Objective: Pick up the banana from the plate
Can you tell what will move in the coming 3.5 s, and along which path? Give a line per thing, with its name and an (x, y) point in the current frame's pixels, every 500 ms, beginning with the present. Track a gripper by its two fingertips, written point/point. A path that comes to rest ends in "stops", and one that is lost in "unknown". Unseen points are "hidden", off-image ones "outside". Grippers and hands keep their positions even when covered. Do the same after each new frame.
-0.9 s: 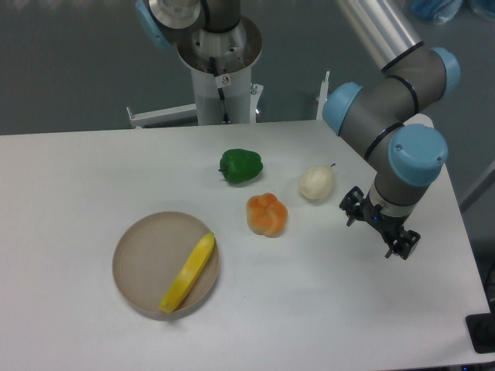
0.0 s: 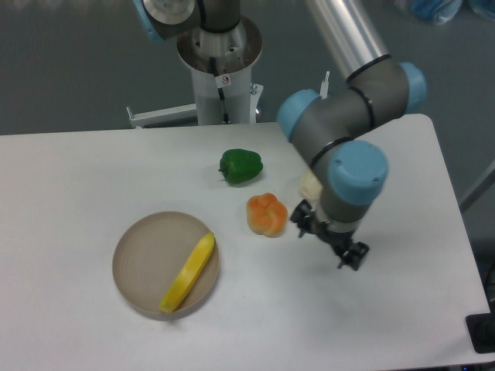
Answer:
yellow banana: (188, 273) (188, 273) (188, 273) (188, 273) (187, 272) (200, 264) (256, 251) (333, 232)
gripper: (346, 261)/(310, 233) (265, 282)/(228, 256) (210, 307)/(169, 288) (191, 312)/(150, 295) (169, 306)/(164, 304) (174, 298)/(169, 296) (239, 287)/(234, 285) (332, 260)/(327, 258)

